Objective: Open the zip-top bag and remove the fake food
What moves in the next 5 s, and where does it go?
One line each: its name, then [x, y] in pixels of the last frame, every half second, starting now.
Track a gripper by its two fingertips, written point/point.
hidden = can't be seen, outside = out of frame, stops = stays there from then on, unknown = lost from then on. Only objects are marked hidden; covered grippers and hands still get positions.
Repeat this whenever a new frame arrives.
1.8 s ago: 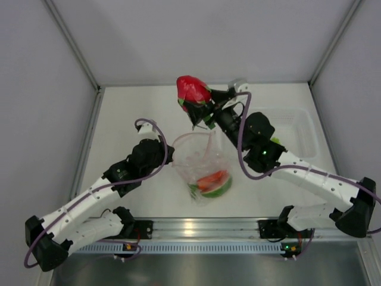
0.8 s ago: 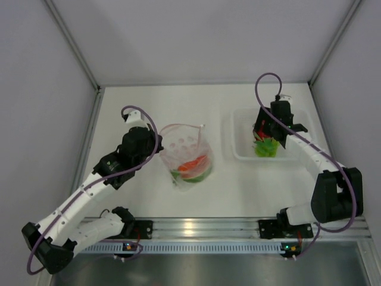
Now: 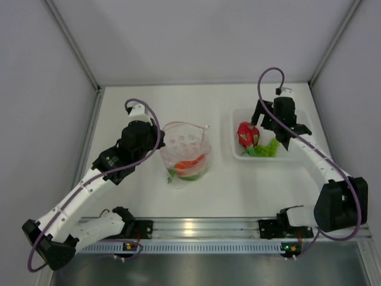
clear zip-top bag with pink dots: [186, 152] [190, 146] [195, 148] [199, 157] [198, 164] [195, 170] [193, 175] [191, 174] [189, 173] [193, 169] [198, 168]
orange toy carrot: [186, 164] [180, 158] [186, 155] [192, 164] [192, 171] [191, 177] [191, 183] [190, 183] [188, 184] [192, 176] [195, 175]
toy watermelon slice: [192, 170] [184, 164] [189, 162] [194, 172] [195, 179] [195, 185] [195, 190] [194, 190] [192, 190] [197, 181] [201, 180]
robot's left gripper: [162, 133]/[162, 133] [177, 126]/[177, 126] [194, 129]/[194, 129] [198, 131]/[198, 131] [192, 141]/[192, 141] [182, 149]/[182, 149] [184, 151]/[184, 151] [183, 147]/[183, 147] [176, 147]/[176, 147] [182, 144]/[182, 144] [192, 141]/[192, 141]
robot's right gripper: [253, 117]/[273, 122] [235, 118]/[254, 113] [214, 142]/[220, 133] [201, 144]/[204, 139] [189, 162]/[192, 156] [186, 174]/[188, 168] [179, 172]/[181, 166] [174, 179]/[175, 175] [169, 175]/[170, 172] [194, 163]/[195, 160] [201, 166]/[203, 163]

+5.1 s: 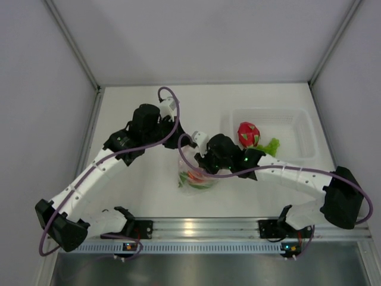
clear zip-top bag with pink dots: [198, 168] [194, 171] [195, 167] [199, 156] [202, 153] [203, 154] [204, 155] [204, 154] [203, 153] [201, 153] [200, 155]
orange toy carrot: [196, 175] [195, 177] [193, 173] [194, 163] [198, 162] [199, 163] [199, 163] [201, 160] [202, 157] [200, 156] [197, 157]
toy watermelon slice: [201, 181] [201, 182] [198, 179] [199, 172] [201, 171] [202, 170] [202, 170] [202, 168] [199, 166] [196, 166] [195, 168]
robot's left gripper: [192, 141]/[192, 141] [181, 144]/[181, 144] [183, 136]/[191, 136] [171, 152]/[182, 148] [185, 163]/[196, 159] [189, 158]/[199, 154] [191, 158]/[201, 152] [198, 156]/[198, 156] [197, 137]/[197, 137] [193, 149]/[193, 149] [191, 150]/[191, 150]
robot's right gripper: [199, 168]/[202, 164] [194, 169]/[195, 167] [206, 163]/[206, 163] [208, 155]/[208, 155] [208, 147]/[208, 147] [208, 149]/[208, 149] [209, 152]/[209, 152] [209, 149]/[210, 150] [197, 148]/[197, 148] [212, 148]/[213, 148] [194, 157]/[194, 157]

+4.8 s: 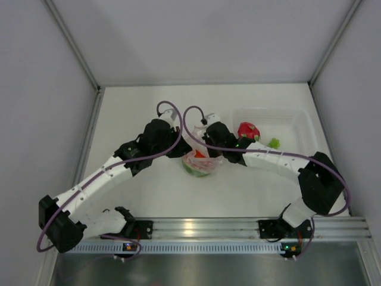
clear zip-top bag with pink dots: [202, 153] [198, 157] [195, 160] [203, 159] [205, 160] [202, 160] [200, 160] [197, 160] [197, 161] [201, 161] [201, 164]
orange toy carrot: [200, 155] [194, 160] [191, 162] [201, 160] [204, 161] [201, 163] [198, 164] [196, 163] [196, 162] [198, 160] [199, 162]
toy watermelon slice: [197, 167] [193, 170] [192, 172] [199, 172] [202, 172] [200, 172] [198, 171] [195, 171] [194, 171] [201, 172] [206, 178]
robot's left gripper: [190, 148]/[190, 148] [189, 151]/[189, 151] [187, 153]/[187, 153] [189, 153]/[189, 153] [188, 156]/[188, 156] [189, 157]/[189, 157] [189, 158]/[189, 158] [188, 159]/[188, 159] [186, 159]/[186, 159] [184, 155]/[184, 155] [175, 150]/[175, 150]
robot's right gripper: [208, 149]/[208, 149] [192, 160]/[192, 160] [201, 155]/[201, 155] [219, 154]/[219, 154] [205, 160]/[206, 159] [196, 162]/[197, 162] [196, 161]/[199, 158] [191, 163]/[197, 157] [193, 162]/[197, 158] [197, 156]/[202, 153] [203, 166]/[208, 163]

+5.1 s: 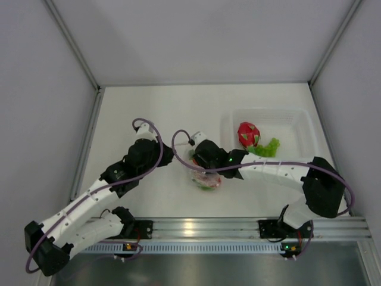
clear zip-top bag with pink dots: [201, 165] [202, 164] [201, 157] [199, 151] [199, 160] [206, 165] [208, 165] [201, 159] [186, 149] [186, 148] [192, 152]
orange toy carrot: [199, 163] [198, 161] [197, 155] [198, 153] [199, 161] [203, 163] [206, 146] [227, 119] [261, 107] [271, 125] [272, 133]
toy watermelon slice: [206, 181] [204, 179] [205, 165] hidden hidden hidden hidden [213, 162] [190, 154] [187, 155] [194, 159]
robot's left gripper: [173, 150]/[173, 150] [181, 152]/[181, 152] [189, 156]/[189, 156] [191, 161]/[191, 161] [176, 156]/[176, 156] [175, 156]/[175, 156] [182, 158]/[182, 158] [173, 159]/[173, 159] [159, 146]/[159, 146] [159, 142]/[159, 142] [167, 145]/[167, 145]
robot's right gripper: [202, 168]/[207, 164] [200, 166]/[204, 162] [192, 152]/[198, 148] [192, 150]/[198, 147] [197, 163]/[203, 159] [196, 174]/[200, 169] [195, 157]/[199, 151] [221, 126]/[226, 122] [258, 109]/[265, 109] [270, 139]/[276, 140] [263, 134]/[280, 140]

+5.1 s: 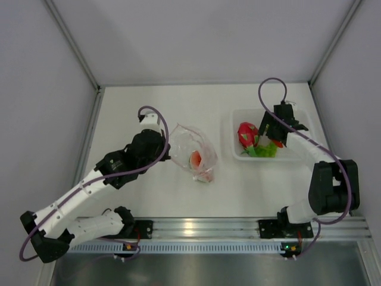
clear zip-top bag with pink dots: [193, 153] [199, 154] [200, 155] [201, 160] [200, 163] [196, 165] [193, 170] [190, 173] [187, 176] [183, 179] [182, 181]
toy watermelon slice: [195, 160] [201, 163] [201, 164] [202, 173] [202, 178] [198, 178] [195, 181] [189, 184] [184, 187] [180, 189] [179, 190]
robot's left gripper: [168, 146]/[168, 146] [175, 146]/[175, 146] [177, 146]/[177, 146] [175, 145]/[175, 145] [180, 149]/[180, 149] [175, 153]/[175, 153] [174, 158]/[174, 158] stops
robot's right gripper: [262, 132]/[281, 138] [242, 125]/[261, 125] [208, 137]/[215, 135] [192, 148]/[197, 146] [193, 160]/[196, 158] [193, 172]/[195, 171] [189, 178]/[193, 176] [182, 182]/[186, 179] [180, 187]/[183, 185] [174, 192]/[178, 189] [178, 189]/[181, 187]

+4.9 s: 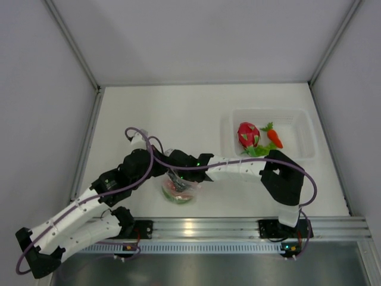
clear zip-top bag with pink dots: [180, 182] [193, 177] [207, 172] [216, 169] [211, 170] [207, 169] [204, 170] [204, 174] [203, 177] [197, 179] [192, 174]
toy watermelon slice: [177, 191] [193, 184] [210, 177] [223, 172] [219, 177] [213, 174] [207, 176] [204, 181] [203, 185] [198, 185] [193, 178]
robot's left gripper: [173, 160]/[173, 160] [181, 161]/[181, 161] [193, 151]/[193, 151] [189, 159]/[189, 159] [187, 162]/[187, 162] [185, 162]/[185, 162] [185, 162]/[185, 162] [185, 162]/[185, 162] [185, 162]/[185, 162] [185, 162]/[185, 162] [182, 162]/[182, 162]
robot's right gripper: [177, 191]/[179, 189] [201, 171]/[204, 170] [224, 160]/[227, 159] [221, 172]/[224, 170] [214, 177]/[219, 174] [205, 175]/[210, 173] [200, 177]/[205, 175] [198, 182]/[203, 180] [196, 186]/[200, 184] [190, 188]/[195, 186] [183, 182]/[193, 177]

